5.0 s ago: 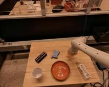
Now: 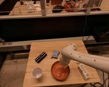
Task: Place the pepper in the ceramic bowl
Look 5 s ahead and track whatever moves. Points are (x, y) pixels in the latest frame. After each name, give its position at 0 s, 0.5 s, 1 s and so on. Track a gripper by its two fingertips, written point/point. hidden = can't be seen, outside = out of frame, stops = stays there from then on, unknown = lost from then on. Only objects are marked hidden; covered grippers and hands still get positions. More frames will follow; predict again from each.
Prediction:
orange pepper: (61, 66) (61, 66) (61, 66) (60, 69) (59, 72) stops
robot's right gripper: (62, 67)/(61, 66) (61, 67)/(61, 66) (61, 68)/(60, 67) (60, 69)/(59, 68) (58, 74)/(55, 71) (61, 76)/(53, 68) (62, 76)/(53, 68) (62, 75)/(53, 66) (63, 74)/(54, 65) stops

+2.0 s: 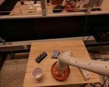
robot's right gripper: (58, 74)/(55, 71) (61, 76)/(53, 68) (62, 76)/(53, 68) (62, 75)/(53, 66) (63, 74)/(54, 65) stops

